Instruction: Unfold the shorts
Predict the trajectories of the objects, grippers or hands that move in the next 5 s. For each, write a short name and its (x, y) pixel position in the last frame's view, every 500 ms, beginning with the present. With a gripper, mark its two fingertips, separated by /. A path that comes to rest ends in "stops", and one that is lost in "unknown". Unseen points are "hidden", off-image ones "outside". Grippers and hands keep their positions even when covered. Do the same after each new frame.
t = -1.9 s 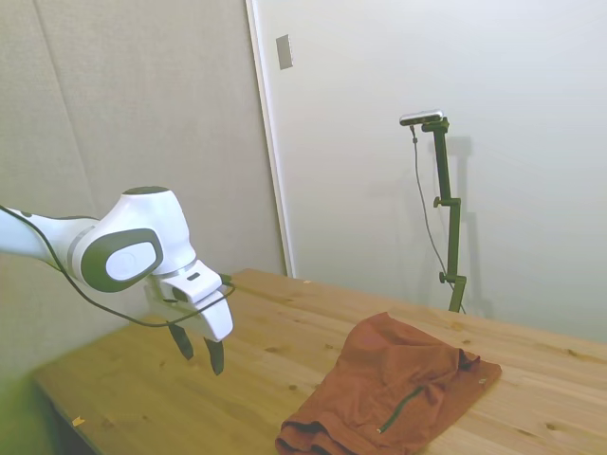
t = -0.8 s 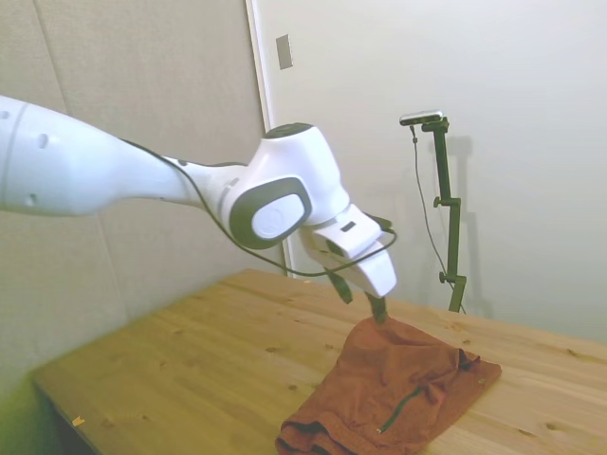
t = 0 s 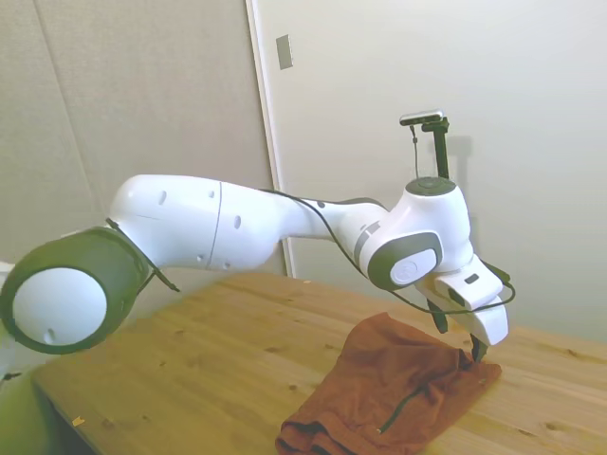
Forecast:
rust-orange shorts: (386, 391) (386, 391) (386, 390) (386, 390) (385, 388) (380, 383) (361, 374) (352, 370) stops
gripper: (477, 358)/(446, 331) (469, 369)/(440, 342) (459, 367)/(441, 351) (453, 360)/(446, 354) (421, 328)/(420, 328) (336, 307)/(336, 307) (298, 306)/(298, 306) (277, 308)/(277, 308) (273, 311)/(273, 311) (273, 290)/(266, 290) (311, 277)/(292, 280)

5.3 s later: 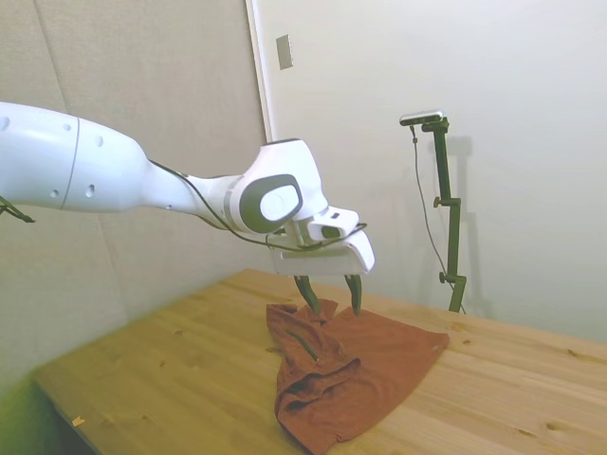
rust-orange shorts: (348, 370) (348, 370) (348, 370) (348, 370) (348, 370) (341, 369) (333, 369) (322, 370) (307, 374) (295, 377) (292, 378)
gripper: (354, 307)/(319, 306) (372, 354)/(336, 347) (367, 365)/(333, 356) (363, 368)/(334, 361) (356, 368)/(340, 364) (344, 359)/(342, 359) (296, 343)/(296, 343) (213, 368)/(213, 368) (195, 372)/(195, 372) (188, 378)/(187, 378) (189, 360)/(175, 364)

